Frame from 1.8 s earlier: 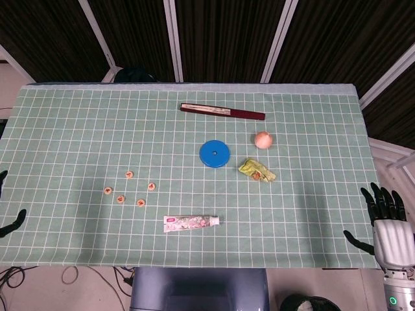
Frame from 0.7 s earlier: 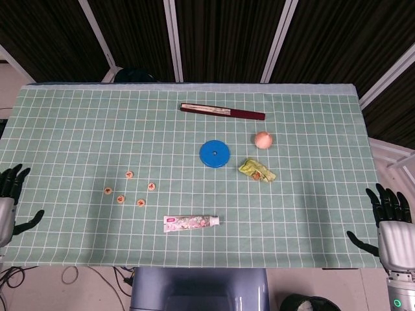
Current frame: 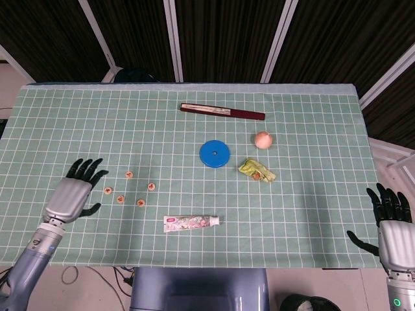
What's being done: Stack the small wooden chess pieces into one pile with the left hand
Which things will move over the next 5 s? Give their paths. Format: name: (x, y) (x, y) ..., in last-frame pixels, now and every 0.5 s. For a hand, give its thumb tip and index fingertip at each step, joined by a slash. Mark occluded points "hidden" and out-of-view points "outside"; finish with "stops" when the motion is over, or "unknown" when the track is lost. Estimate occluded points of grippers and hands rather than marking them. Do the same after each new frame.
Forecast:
round wooden chess piece: (141, 203) (141, 203) (141, 203) (141, 203) (141, 204) (141, 204) (129, 202) (115, 198) (116, 198) stops
left robot hand: (99, 205)/(107, 172) (118, 209)/(126, 184) (133, 212)/(141, 193) (138, 211)/(145, 195) (138, 209)/(144, 197) (139, 209)/(144, 198) (127, 206)/(132, 195) (113, 203)/(117, 192) (114, 203)/(118, 192) (117, 203)/(121, 192) (118, 203)/(121, 192)

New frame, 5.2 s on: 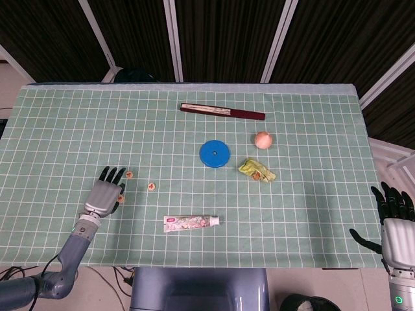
round wooden chess piece: (151, 187) (151, 187) (151, 187) (151, 187) (151, 187) (151, 187) (151, 187) (151, 187) (151, 187) (145, 186) (128, 190)
left robot hand: (118, 203)/(121, 192) (117, 203)/(121, 192) (117, 203)/(122, 192) (119, 204)/(123, 192) (121, 203)/(126, 191) (136, 197)/(141, 178) (146, 193)/(152, 176) (150, 192)/(156, 179) (150, 192)/(155, 179) (144, 191)/(149, 179) (127, 195)/(132, 184)

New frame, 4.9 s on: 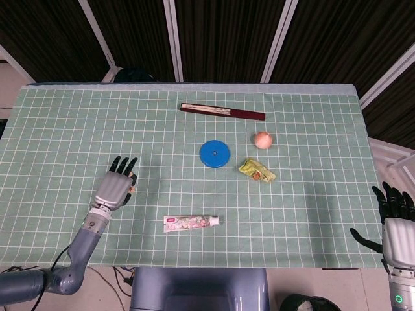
round wooden chess piece: (130, 189) (121, 194) (117, 196) stops
left robot hand: (129, 194)/(134, 183) (120, 199)/(124, 188) (116, 201)/(120, 190) (117, 202)/(121, 191) (117, 202)/(121, 191) (117, 202)/(121, 191) (115, 201)/(120, 190) (108, 199)/(112, 185) (104, 195)/(107, 179) (106, 196)/(110, 181) (106, 196)/(110, 184)

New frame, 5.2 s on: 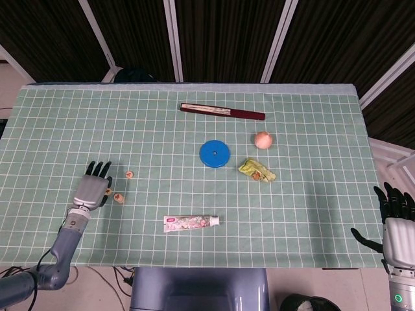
round wooden chess piece: (108, 191) (108, 191) (106, 189) (114, 192) (115, 194) stops
left robot hand: (106, 196)/(110, 185) (106, 196)/(110, 185) (105, 194)/(108, 183) (112, 197)/(115, 185) (114, 200)/(117, 189) (116, 201)/(120, 190) (117, 201)/(121, 188) (118, 196)/(123, 179) (118, 185)/(123, 166) (121, 176)/(124, 156) (126, 179)/(131, 162)

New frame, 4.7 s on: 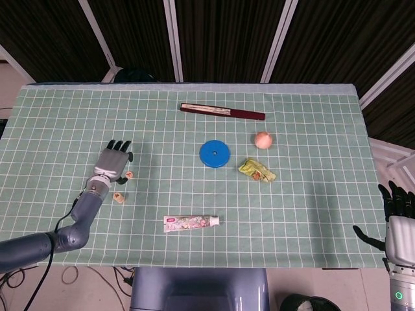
round wooden chess piece: (129, 174) (129, 174) (129, 174) (129, 174) (129, 174) (129, 174) (130, 175) (130, 173) (125, 172) (116, 179) (112, 189)
left robot hand: (126, 179)/(131, 160) (126, 179)/(131, 163) (127, 181)/(132, 165) (127, 181)/(131, 167) (126, 181)/(131, 168) (127, 180)/(132, 168) (128, 180)/(132, 168) (128, 178)/(132, 167) (123, 177)/(127, 166) (113, 185)/(118, 173) (110, 194)/(115, 182)

